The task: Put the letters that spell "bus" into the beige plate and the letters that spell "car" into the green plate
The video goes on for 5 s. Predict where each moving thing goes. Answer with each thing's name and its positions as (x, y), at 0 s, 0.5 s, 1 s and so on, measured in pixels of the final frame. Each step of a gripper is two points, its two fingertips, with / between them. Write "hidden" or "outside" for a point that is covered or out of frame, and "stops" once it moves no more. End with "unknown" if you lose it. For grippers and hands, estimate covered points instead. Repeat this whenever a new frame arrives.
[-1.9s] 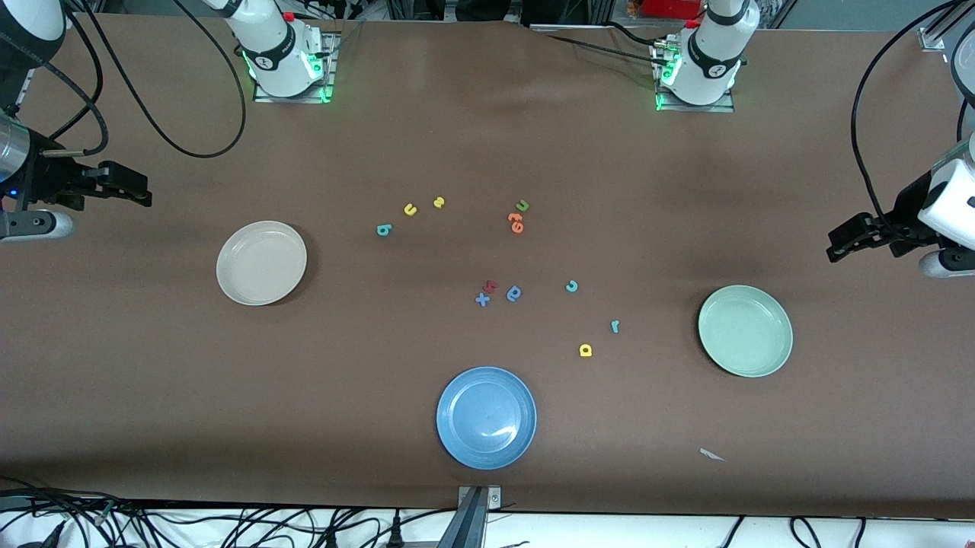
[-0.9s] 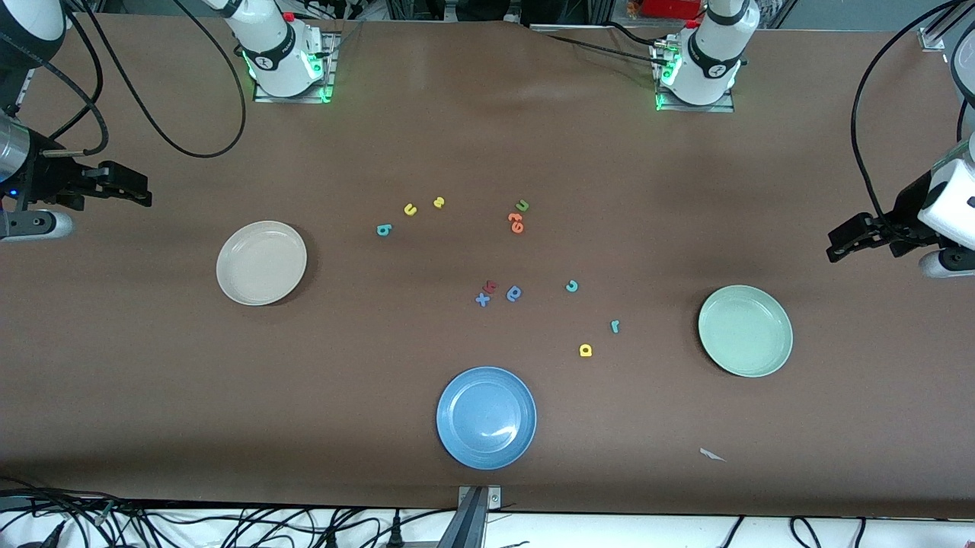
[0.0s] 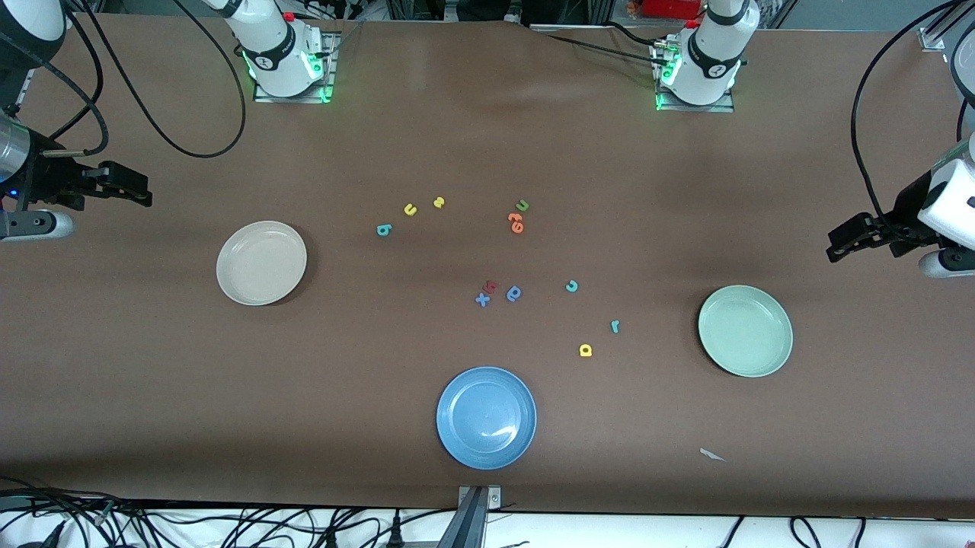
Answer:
robot's left gripper: (831, 256)/(890, 251) (831, 256)/(890, 251) (831, 256)/(890, 251) (831, 256)/(890, 251) (831, 256)/(890, 251) (831, 256)/(890, 251) (831, 256)/(890, 251) (826, 256)/(885, 252) (758, 299)/(808, 296) (647, 333)/(690, 335) (601, 329)/(640, 327)
robot's right gripper: (86, 204)/(147, 201) (85, 204)/(146, 201) (87, 201)/(148, 198) (90, 203)/(151, 200) (79, 211)/(140, 209) (69, 219)/(131, 218) (71, 219)/(132, 217) (70, 219)/(132, 217) (61, 218)/(122, 218) (52, 216)/(112, 217) (83, 213)/(143, 211)

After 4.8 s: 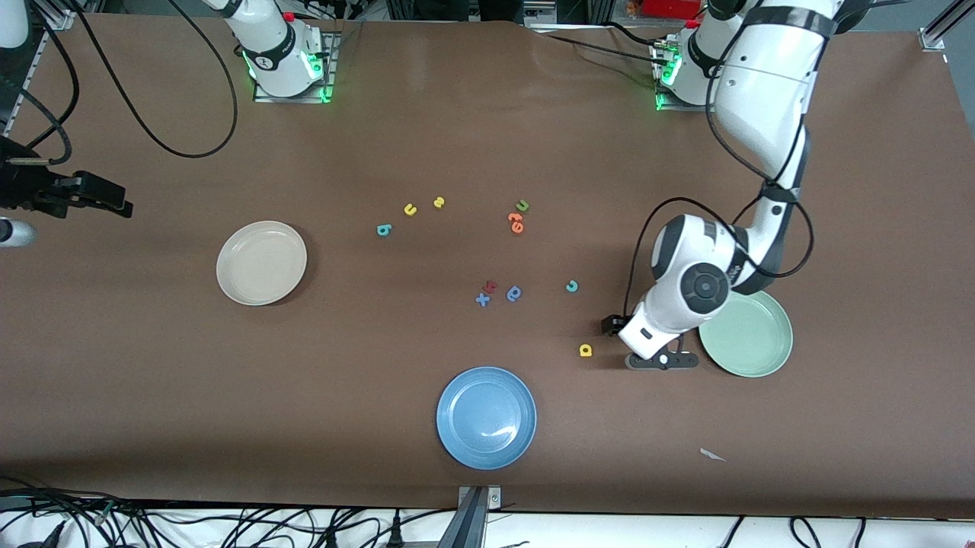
robot's left gripper: (610, 331)/(650, 330) (603, 329)/(638, 326) (604, 327)/(622, 325) (609, 326)/(616, 325) (617, 328)/(624, 327) (679, 331)/(687, 331) (739, 325)/(752, 329) (670, 343)/(710, 345) (596, 362)/(630, 344) (584, 361)/(611, 333) (580, 361)/(602, 331)
robot's right gripper: (70, 212)/(130, 212) (112, 225)/(170, 220) (234, 261)/(284, 259) (309, 257)/(354, 255) (329, 258)/(371, 252) (350, 255)/(388, 247) (364, 238)/(400, 228) stops

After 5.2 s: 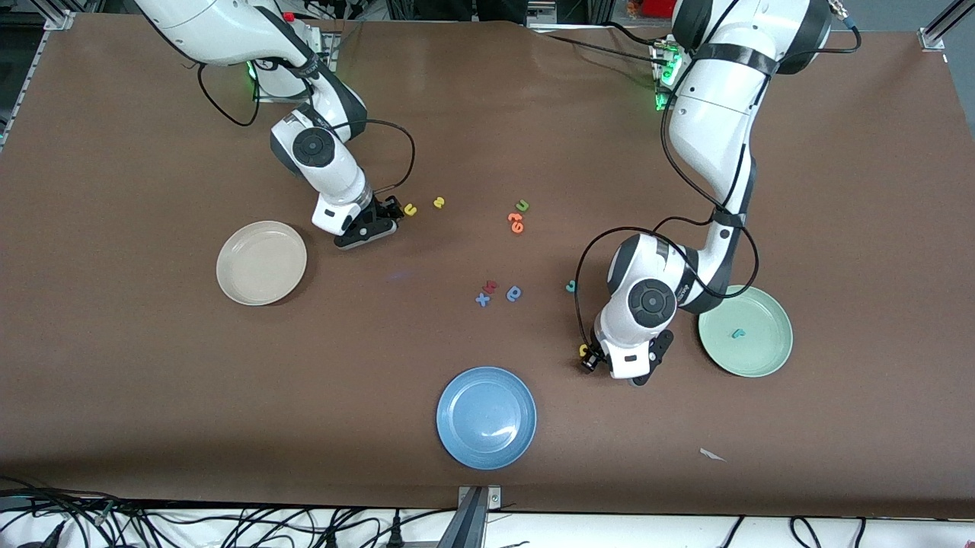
teal letter b: hidden hidden hidden (369, 241) (341, 247) hidden (276, 265) stops
robot's left gripper: (583, 361)/(601, 335) (584, 360)/(599, 337) (582, 360)/(594, 336) (577, 358)/(589, 334) (579, 353)/(586, 338) (580, 351)/(585, 340) (593, 350)/(600, 339) (636, 345)/(646, 337) (689, 335)/(703, 333) (736, 324)/(752, 326) (684, 329)/(724, 331)
robot's right gripper: (362, 238)/(394, 226) (366, 238)/(393, 228) (373, 237)/(389, 231) (368, 239)/(385, 233) (332, 248)/(346, 243) (276, 257)/(291, 251) (242, 261)/(273, 249) (261, 254)/(300, 240) (328, 234)/(367, 226) (376, 225)/(414, 220) (388, 226)/(425, 222)

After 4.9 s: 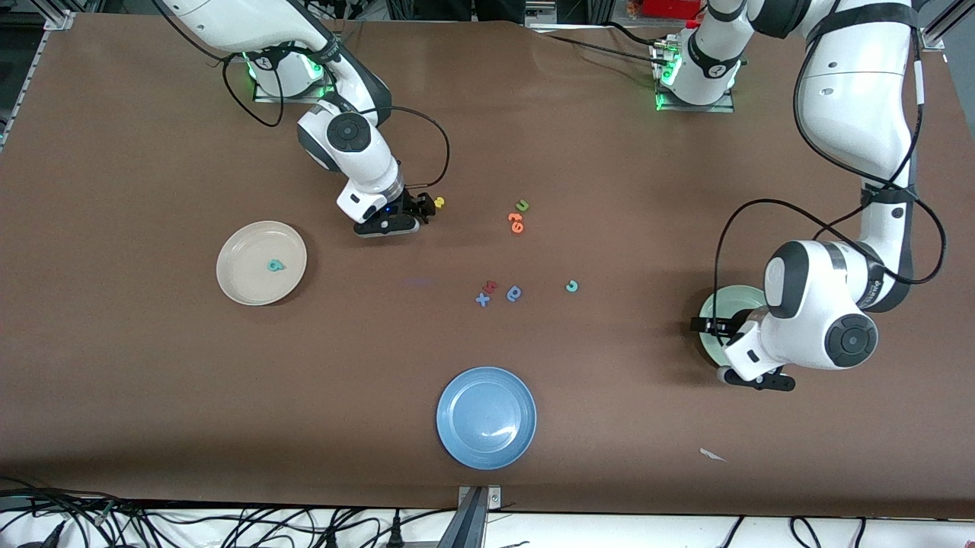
robot's left gripper: (697, 324)/(733, 329) (589, 327)/(629, 317) (556, 313)/(591, 296) (559, 297)/(590, 277) (559, 296)/(584, 274) (562, 296)/(578, 279) (564, 294)/(576, 282) (566, 292)/(574, 283) (566, 292)/(573, 284) (593, 300)/(603, 294) (681, 318)/(694, 316)
robot's right gripper: (388, 226)/(425, 222) (384, 219)/(421, 215) (382, 215)/(418, 209) (386, 214)/(420, 207) (390, 216)/(420, 209) (392, 217)/(421, 210) (401, 217)/(418, 212) (403, 218)/(415, 215) (366, 232)/(379, 229) (285, 247)/(298, 242) (261, 248)/(276, 243)

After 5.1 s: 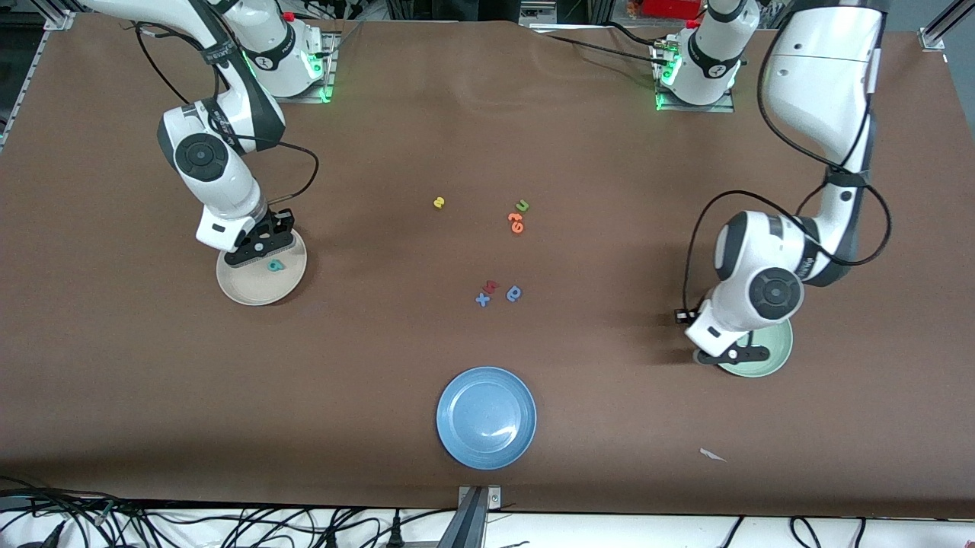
robot's left gripper: (690, 319)/(703, 318) (724, 325)/(749, 328) (757, 328)/(805, 331) (801, 313)/(856, 314) (853, 283)/(921, 283) (858, 256)/(928, 257) (839, 253)/(906, 255) (830, 253)/(896, 256) stops
robot's right gripper: (261, 248)/(279, 242) (262, 247)/(292, 237) (341, 228)/(375, 223) (397, 215)/(434, 214) (420, 203)/(455, 202) (423, 204)/(457, 203) (427, 206)/(453, 206) (432, 209)/(447, 209) (428, 214)/(441, 214) (381, 227)/(395, 226) (293, 246)/(308, 242)

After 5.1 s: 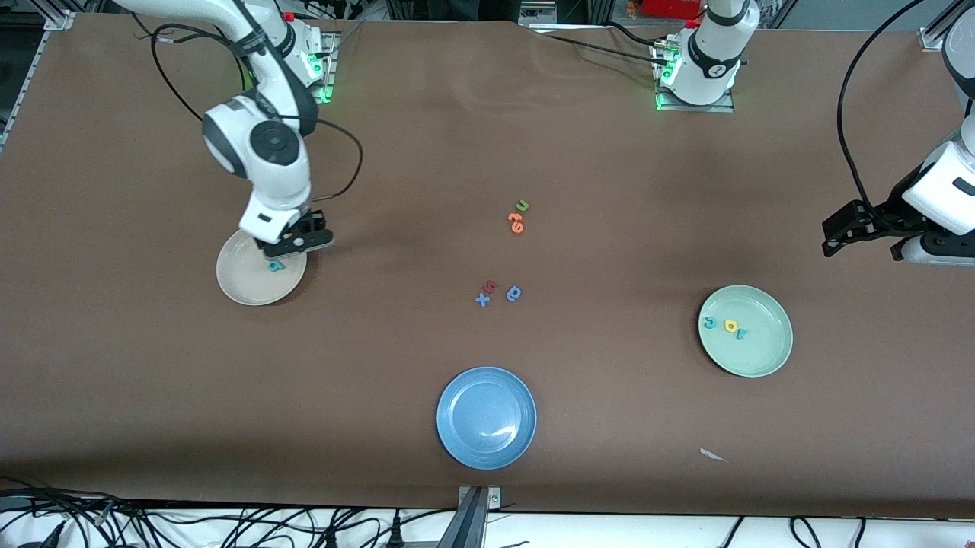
robot's right gripper: (284, 248)/(299, 244) (229, 252)/(244, 247) (216, 254)/(257, 242) (224, 255)/(268, 245) (196, 246)/(248, 240) (119, 232)/(175, 229) (105, 222)/(164, 218) (99, 218)/(158, 213) (95, 209)/(155, 205) (86, 208)/(147, 204) unknown

